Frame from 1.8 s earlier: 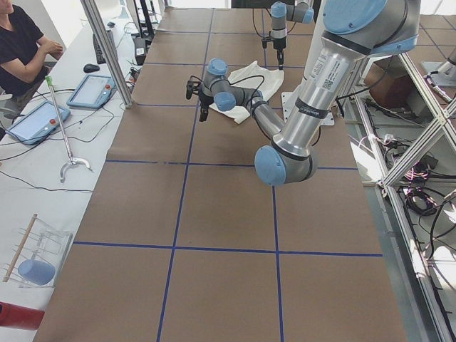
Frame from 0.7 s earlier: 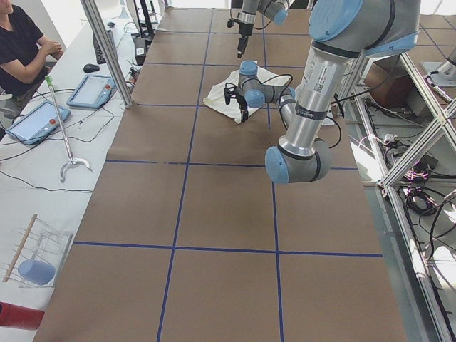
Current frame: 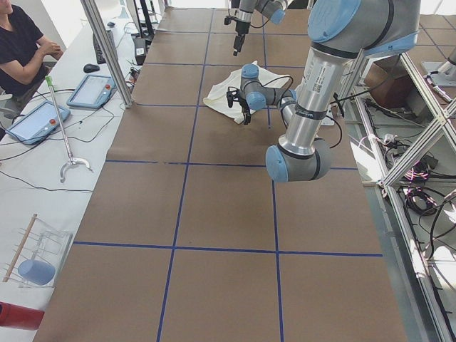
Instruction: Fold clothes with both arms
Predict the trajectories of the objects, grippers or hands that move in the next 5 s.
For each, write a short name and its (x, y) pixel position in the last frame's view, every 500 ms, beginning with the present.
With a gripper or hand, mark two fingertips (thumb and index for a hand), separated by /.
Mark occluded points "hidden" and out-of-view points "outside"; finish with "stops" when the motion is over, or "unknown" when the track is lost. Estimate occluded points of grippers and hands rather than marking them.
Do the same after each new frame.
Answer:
cream cloth garment: (244, 92) (244, 92) (244, 91) (237, 94) (226, 98) (215, 102) (211, 103) stops
hand on the left: (57, 48)/(61, 54) (57, 48)/(61, 54) (57, 48)/(61, 54) (56, 48)/(60, 54) (56, 47)/(59, 53) (55, 47)/(58, 52) (55, 50)/(56, 55) (56, 56)/(54, 60) (59, 55)/(56, 57) (63, 42)/(68, 40) (65, 49)/(71, 47)
hand on the right: (57, 44)/(61, 49) (57, 44)/(62, 49) (57, 44)/(62, 49) (56, 44)/(60, 49) (55, 43)/(59, 48) (54, 42)/(59, 47) (55, 46)/(59, 50) (57, 53)/(60, 55) (60, 52)/(64, 53) (65, 37)/(70, 40) (71, 43)/(76, 45)
robot's left gripper: (245, 124)/(243, 113) (244, 122)/(242, 115) (238, 117)/(238, 116) (216, 119)/(216, 119) (181, 116)/(181, 116) (170, 115)/(171, 113) (167, 118)/(170, 106) (180, 119)/(184, 105) (189, 119)/(193, 105) stops
robot's right gripper: (235, 56)/(239, 53) (235, 56)/(238, 52) (234, 55)/(238, 52) (234, 55)/(237, 52) (232, 57)/(237, 53) (230, 61)/(234, 57) (230, 67)/(233, 60) (233, 81)/(235, 72) (241, 92)/(242, 81) (245, 96)/(246, 84) (246, 95)/(247, 84)

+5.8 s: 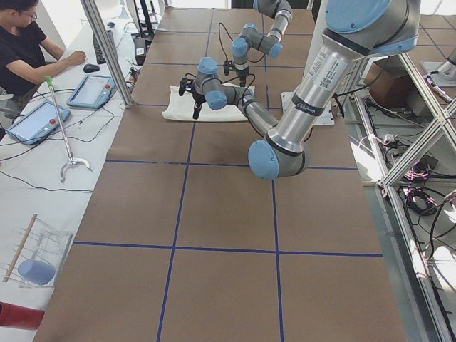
hand on the left: (68, 59)/(74, 61) (68, 59)/(74, 61) (68, 59)/(74, 61) (68, 59)/(74, 61) (68, 59)/(74, 61) (68, 59)/(74, 61) (66, 60)/(71, 61) (62, 61)/(67, 63) (58, 62)/(62, 64) (53, 65)/(55, 68) (56, 63)/(56, 67)
robot's left gripper: (195, 118)/(198, 105) (197, 117)/(200, 103) (199, 115)/(202, 101) (199, 115)/(202, 101) (215, 114)/(214, 100) (250, 115)/(244, 102) (261, 118)/(253, 106) (256, 119)/(250, 109) (255, 119)/(250, 111) (255, 119)/(251, 112) (255, 118)/(252, 114)
robot's right gripper: (244, 91)/(245, 79) (242, 87)/(243, 75) (241, 80)/(241, 68) (233, 77)/(233, 66) (232, 76)/(232, 67) (234, 74)/(234, 66) stops

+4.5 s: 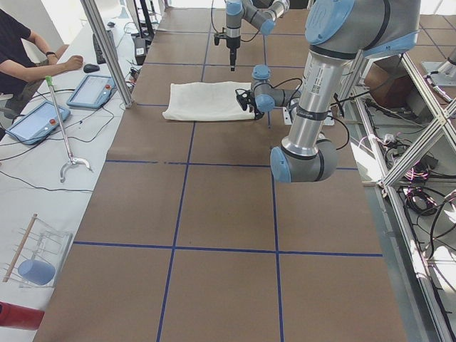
hand on the left: (53, 65)/(55, 68) (56, 63)/(56, 67) (60, 60)/(57, 65) (63, 58)/(59, 63) (63, 59)/(62, 63) (64, 59)/(65, 63) stops
robot's left gripper: (255, 119)/(251, 112) (255, 118)/(252, 114) (255, 114)/(254, 113) (255, 112)/(254, 112) (255, 113)/(254, 112) (255, 113)/(254, 112) (255, 113)/(254, 112) (254, 113)/(254, 112) (254, 112)/(254, 112) (254, 112)/(254, 111) (257, 109)/(257, 108)
robot's right gripper: (233, 71)/(234, 64) (233, 71)/(234, 64) (236, 74)/(239, 66) (246, 85)/(253, 79) (247, 90)/(255, 84) (247, 92)/(255, 86) (248, 92)/(256, 85) (249, 92)/(255, 86) (251, 91)/(252, 90) stops

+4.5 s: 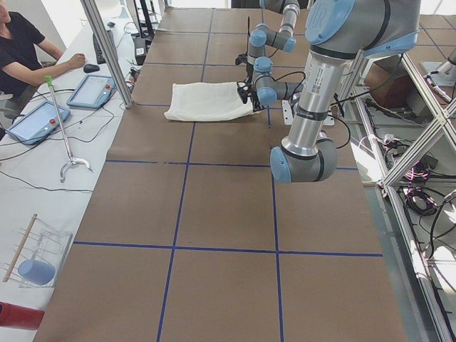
cream cloth garment: (212, 101) (216, 102) (220, 102) (215, 103) (207, 105) (200, 105) stops
robot's left gripper: (254, 111)/(254, 111) (257, 109)/(257, 108) (267, 104)/(266, 104) (247, 96)/(246, 96) (205, 99)/(205, 98) (181, 109)/(180, 106) (183, 114)/(180, 100) (194, 116)/(192, 100) (202, 117)/(201, 101) (202, 116)/(201, 100) (210, 118)/(209, 102)
robot's right gripper: (250, 90)/(250, 90) (252, 88)/(253, 88) (259, 85)/(260, 85) (237, 79)/(238, 79) (202, 81)/(202, 81) (187, 84)/(189, 83) (179, 75)/(187, 72) (179, 68)/(187, 63) stops

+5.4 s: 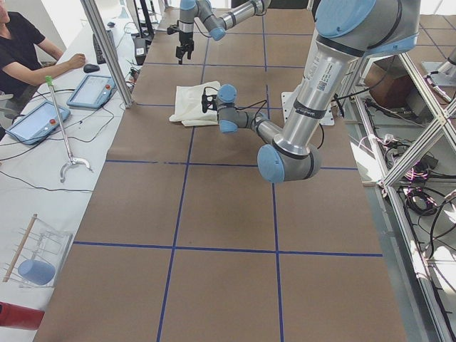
robot's left gripper: (219, 120)/(218, 104) (216, 118)/(216, 102) (185, 152)/(189, 133) (159, 209)/(172, 191) (170, 249)/(187, 229) (179, 258)/(192, 235) (187, 245)/(197, 221) (188, 245)/(198, 221) (188, 246)/(198, 222) (190, 248)/(197, 223) (191, 248)/(197, 223)
robot's right gripper: (181, 65)/(189, 60) (184, 59)/(191, 54) (194, 39)/(196, 31) (212, 18)/(212, 12) (225, 10)/(225, 4) (227, 8)/(227, 2) (228, 6)/(228, 1) (229, 0)/outside stops

